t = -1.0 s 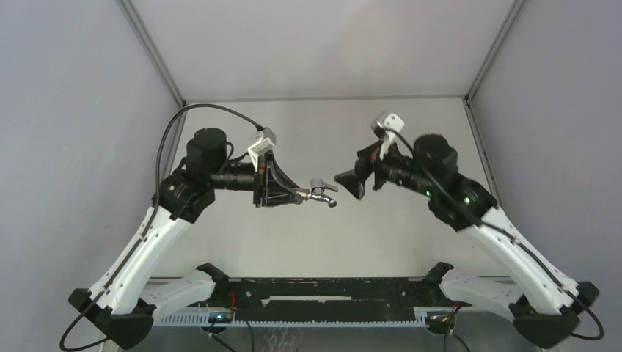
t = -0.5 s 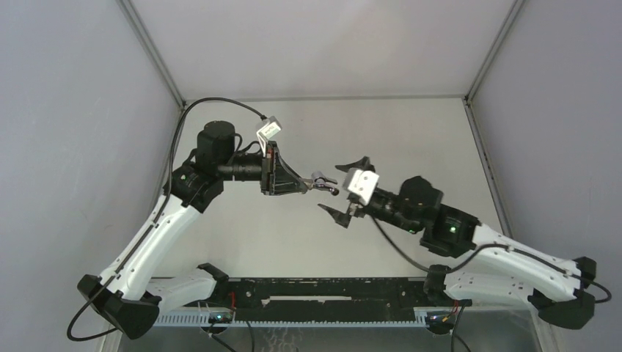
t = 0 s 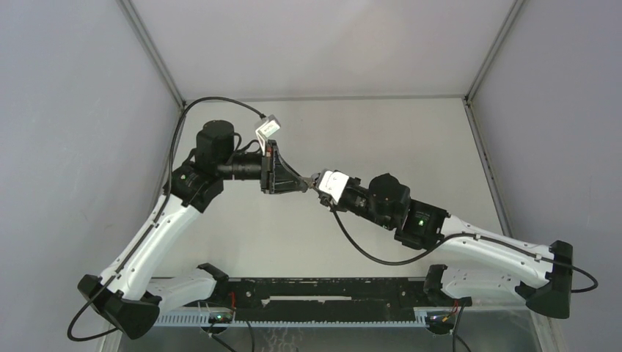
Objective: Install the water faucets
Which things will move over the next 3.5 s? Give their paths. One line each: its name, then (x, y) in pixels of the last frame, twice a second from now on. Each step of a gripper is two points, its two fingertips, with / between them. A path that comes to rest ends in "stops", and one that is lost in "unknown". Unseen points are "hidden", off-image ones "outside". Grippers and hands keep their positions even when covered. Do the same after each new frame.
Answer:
chrome faucet with metal tee fitting: (318, 183) (314, 196) (308, 206) (309, 207) (318, 198) (328, 189) (339, 181) (340, 180)
robot's left gripper: (306, 183)/(307, 186) (305, 190)/(306, 193) (300, 198)/(300, 198) (299, 185)/(304, 199) (293, 169)/(305, 177) (292, 173)/(306, 177) (283, 171)/(302, 174) (257, 165)/(282, 163)
robot's right gripper: (314, 184)/(318, 175) (315, 196)/(316, 190) (304, 208)/(303, 209) (312, 189)/(312, 190) (317, 179)/(317, 179) (329, 176)/(329, 176) (342, 153)/(357, 162) (398, 119)/(425, 130)

